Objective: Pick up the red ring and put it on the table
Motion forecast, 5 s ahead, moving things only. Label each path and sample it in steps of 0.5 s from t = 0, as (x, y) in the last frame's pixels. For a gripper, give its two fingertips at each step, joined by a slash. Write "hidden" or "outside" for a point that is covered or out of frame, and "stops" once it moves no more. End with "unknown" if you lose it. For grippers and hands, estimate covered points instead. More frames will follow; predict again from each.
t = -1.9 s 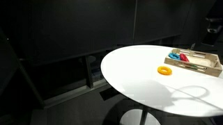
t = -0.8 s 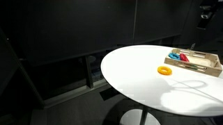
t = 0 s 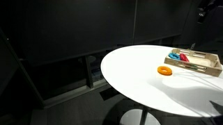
gripper: outside/(201, 24) (216, 31)/(195, 28) (215, 31)/(194, 28) (211, 30)/(191, 26) (203, 28)/(185, 27) (196, 34)/(180, 34) (190, 42)/(176, 42) (189, 43)/(175, 43) (190, 45)/(175, 46) (189, 51)/(175, 51) (187, 55)/(174, 54)

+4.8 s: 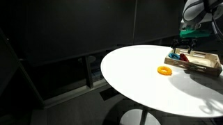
red ring: (184, 59) (183, 58) (182, 58) (181, 55) (179, 51) (177, 51) (175, 54) (174, 59) (173, 63) (172, 66) (171, 68)
gripper: (188, 54)/(174, 53) (186, 56)/(174, 56) (182, 56)/(177, 56) (181, 52)/(176, 52) (179, 48)/(174, 47) (176, 47)/(172, 47) (174, 52)/(169, 51) (173, 57)/(168, 56) (170, 61)/(166, 61) (173, 61)/(164, 61) (176, 60)/(162, 60)

